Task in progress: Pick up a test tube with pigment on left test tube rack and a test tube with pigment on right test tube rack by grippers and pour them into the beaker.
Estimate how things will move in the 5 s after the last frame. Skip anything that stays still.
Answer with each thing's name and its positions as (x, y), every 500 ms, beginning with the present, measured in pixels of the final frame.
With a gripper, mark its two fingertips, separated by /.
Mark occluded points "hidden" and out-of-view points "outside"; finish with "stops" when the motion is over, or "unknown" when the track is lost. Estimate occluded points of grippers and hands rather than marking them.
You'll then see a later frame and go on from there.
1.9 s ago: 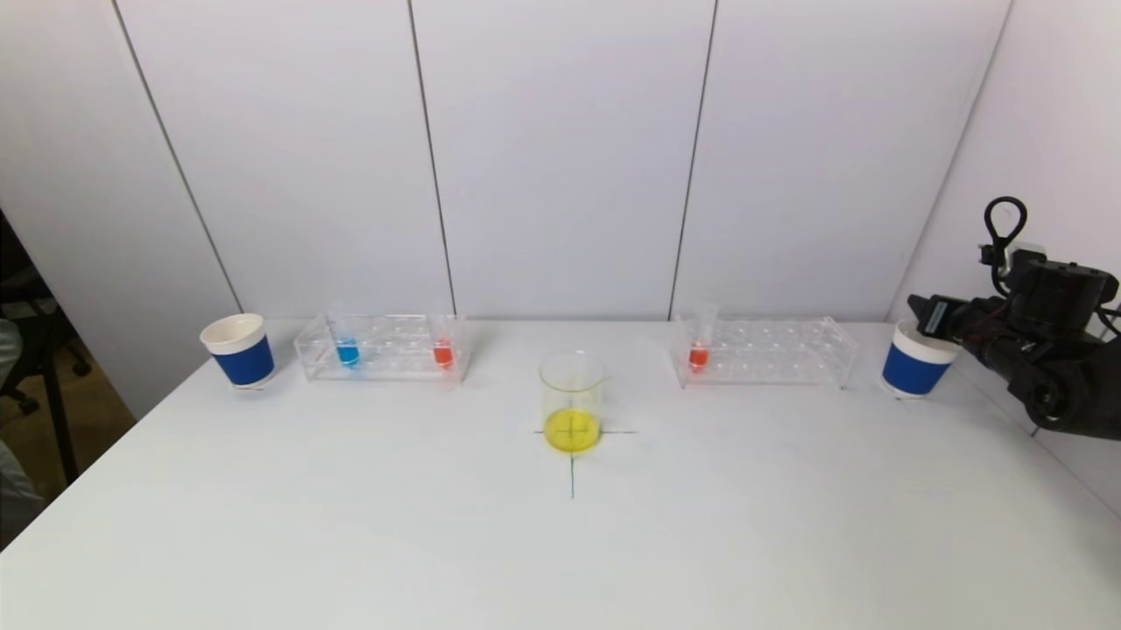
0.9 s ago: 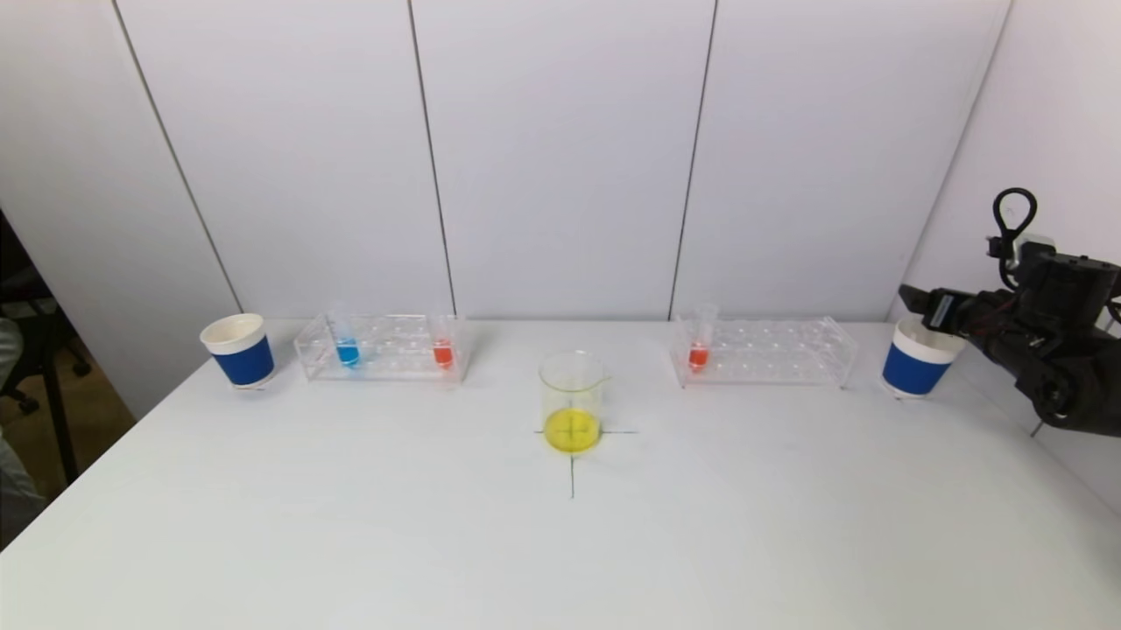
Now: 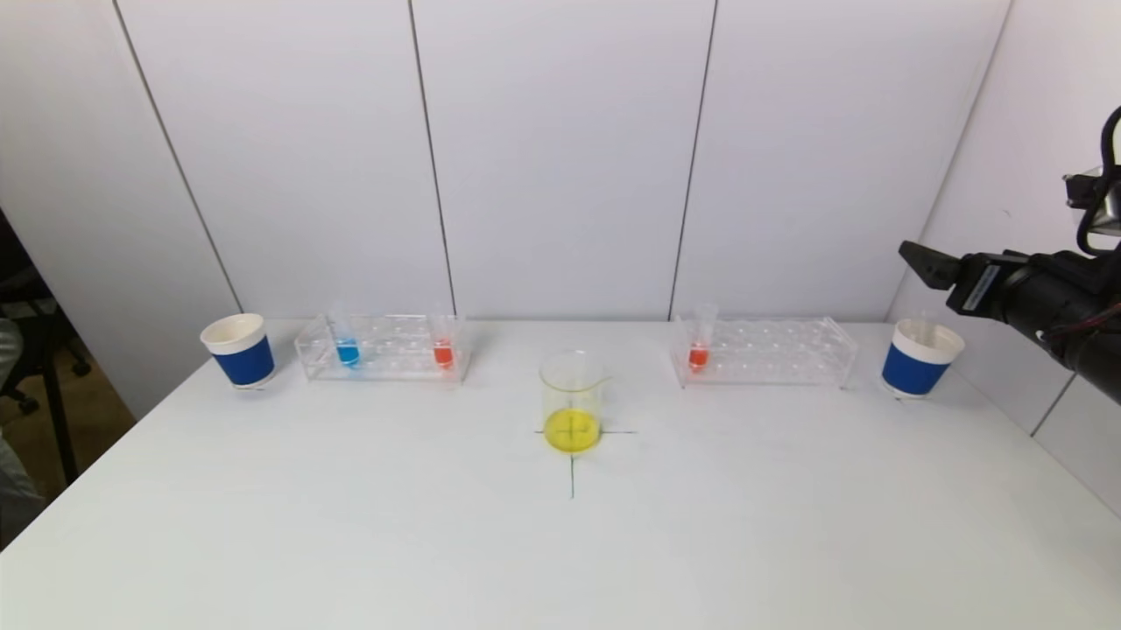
robot's right gripper: (918, 239)/(1015, 253) (1021, 255)/outside outside outside outside outside outside stops

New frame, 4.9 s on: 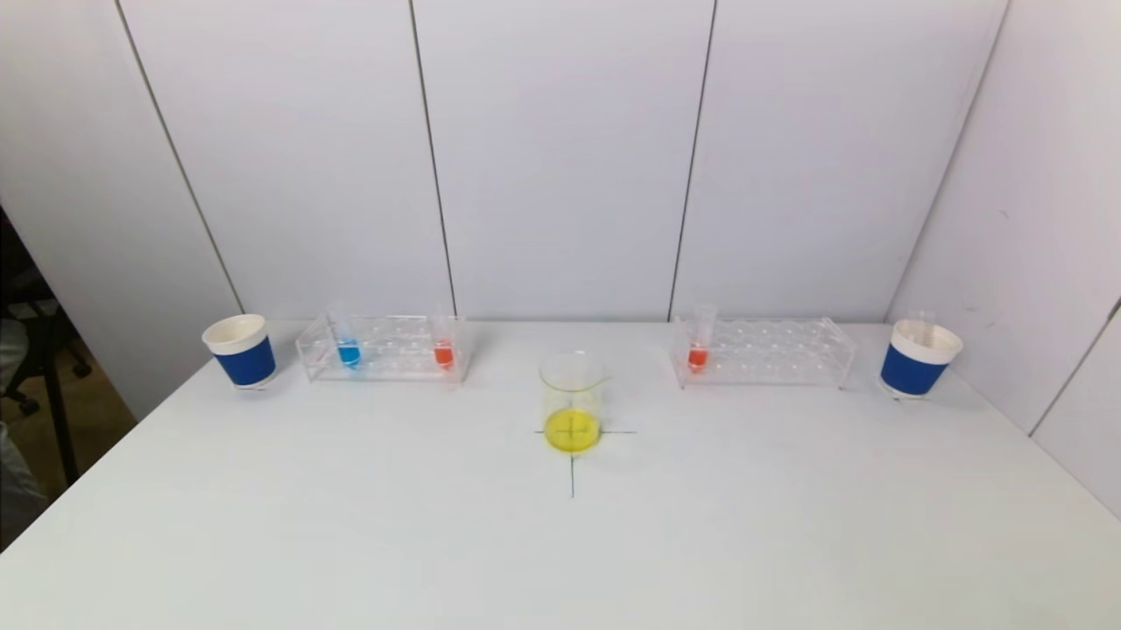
robot's left gripper: outside outside/(51, 433) (80, 321)/(203, 328) (229, 296)/(332, 302) (315, 307)/(401, 314) (359, 318)/(434, 325) (378, 322)/(448, 327) (388, 322)/(456, 326) (390, 319)/(457, 322) (392, 315)/(459, 316) (394, 311)/(460, 312)

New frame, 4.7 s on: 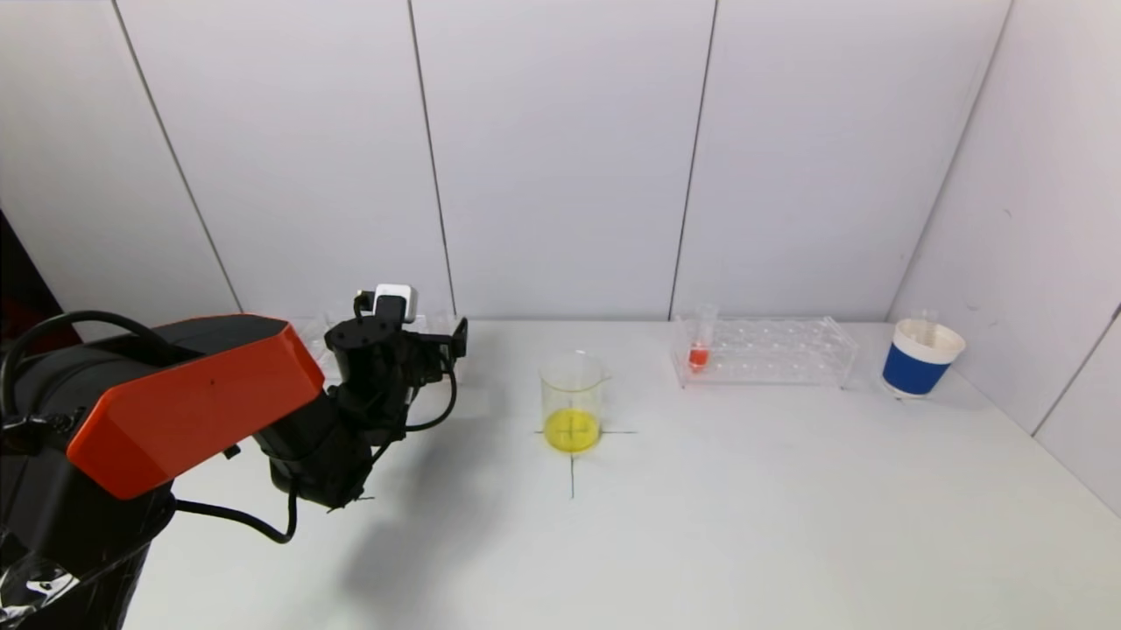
robot's left gripper: (391, 312)/(458, 314) (397, 311)/(462, 312) (403, 312)/(468, 314) (405, 312)/(470, 314) (407, 309)/(472, 311) (406, 308)/(470, 309) (404, 307)/(468, 309) (406, 308)/(466, 309) (428, 309)/(446, 310) stops

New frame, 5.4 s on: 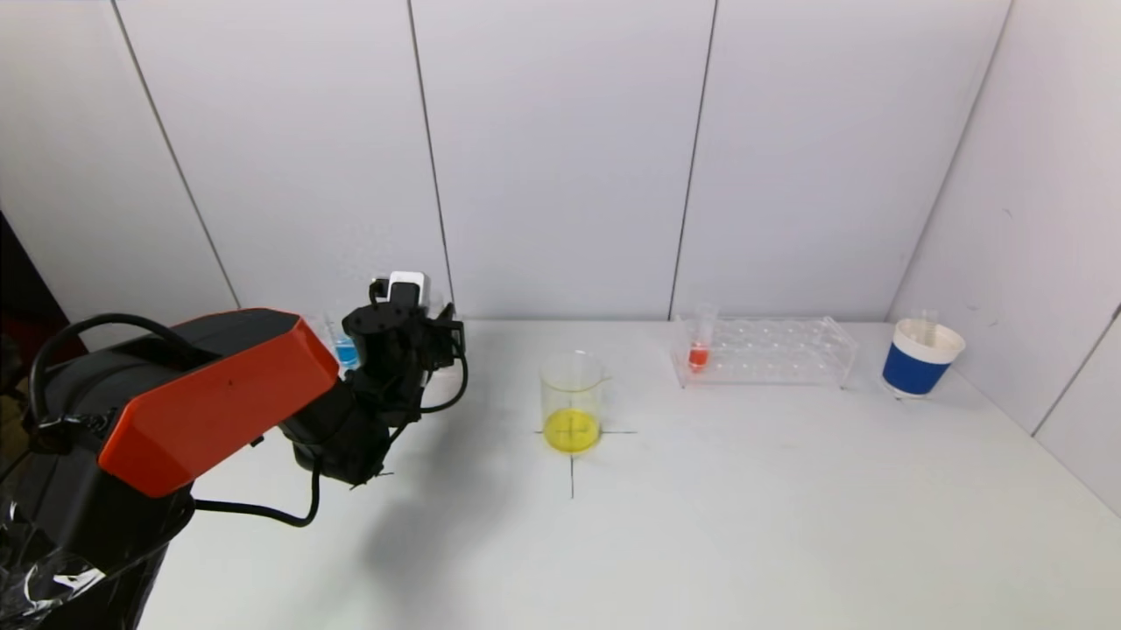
test tube with red pigment: (438, 327) (433, 309) (428, 286) (439, 250) (474, 229) (516, 229) (541, 242) (553, 257) (556, 268) stops
robot's left gripper: (426, 298)/(442, 298) (420, 281)/(437, 281) (414, 257)/(432, 257) (427, 218)/(445, 219) (476, 186)/(494, 189) (522, 192)/(538, 199) (556, 208)/(569, 219) (571, 226)/(581, 241) (569, 238)/(576, 255) stops

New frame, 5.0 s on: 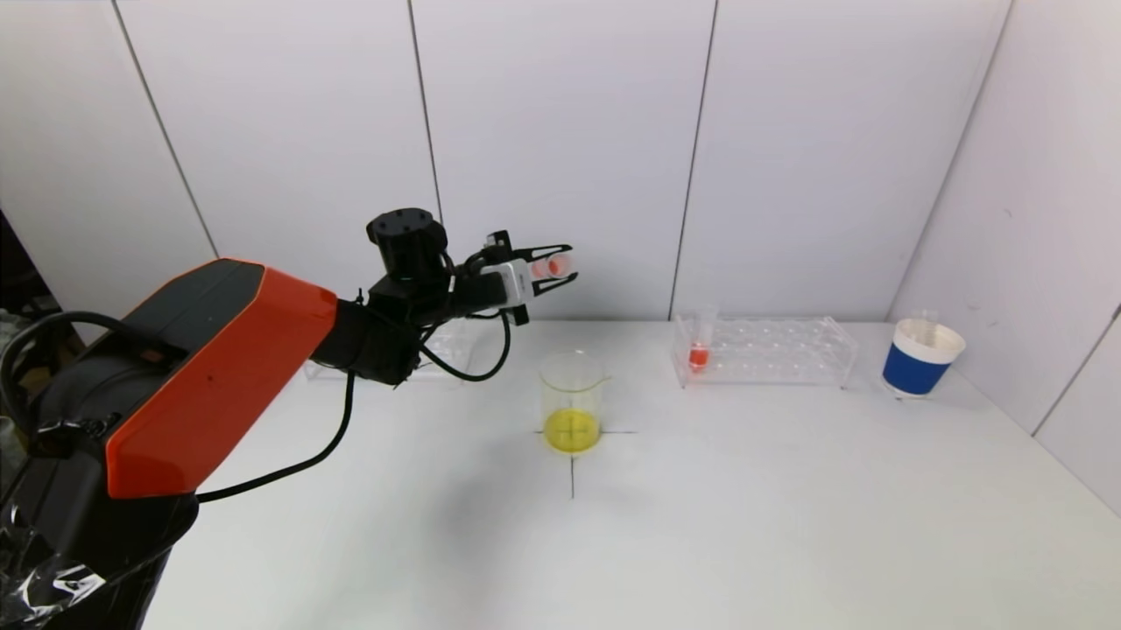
test tube with red pigment: (552, 268) (553, 278) (554, 283) (555, 288) (555, 298) (555, 306) (555, 308) (556, 305) (557, 302) stops
robot's left gripper: (570, 243)/(575, 262) (570, 258)/(573, 276) (572, 260)/(575, 278) (573, 262)/(575, 280) (574, 278)/(576, 294) (575, 290)/(576, 306) (575, 291)/(576, 307) (574, 289)/(576, 304) (574, 288)/(575, 302) stops

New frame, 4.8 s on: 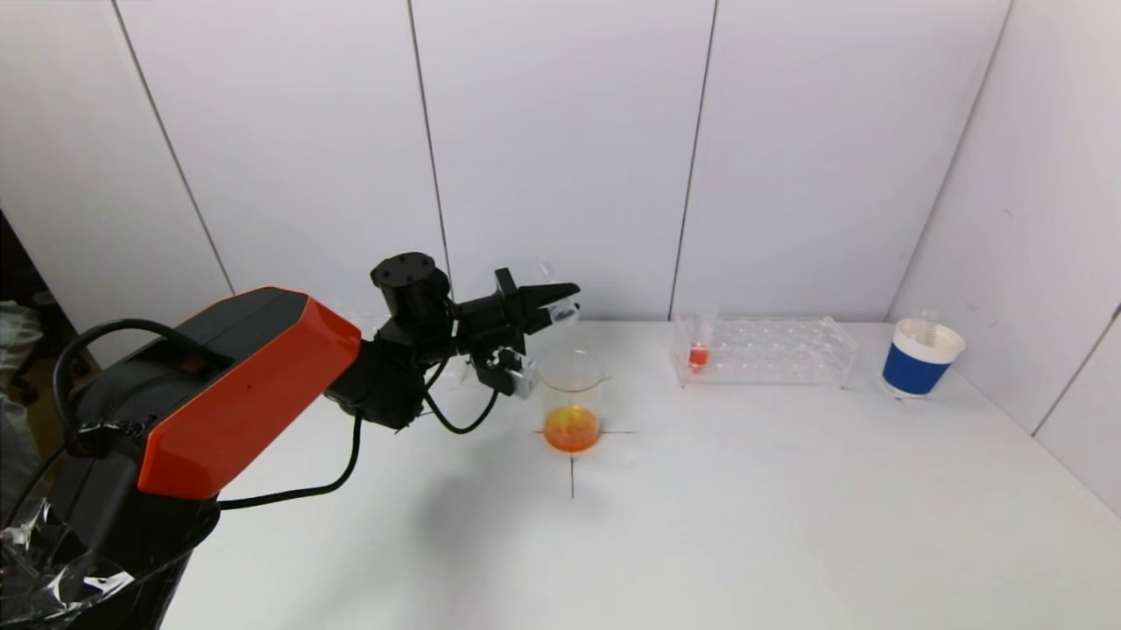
test tube with red pigment: (557, 294) (556, 293) (556, 292) (553, 290) (516, 275) (480, 261) (439, 239) (363, 212) (261, 200) (237, 229) (214, 257)
robot's left gripper: (575, 281)/(575, 295) (578, 282)/(578, 294) (580, 282)/(579, 294) (576, 275)/(576, 289) (529, 205)/(538, 221) (475, 198)/(490, 209) (438, 202)/(456, 208) (343, 163)/(365, 167) (231, 165)/(253, 166) (181, 202)/(203, 201) (183, 236)/(203, 234)

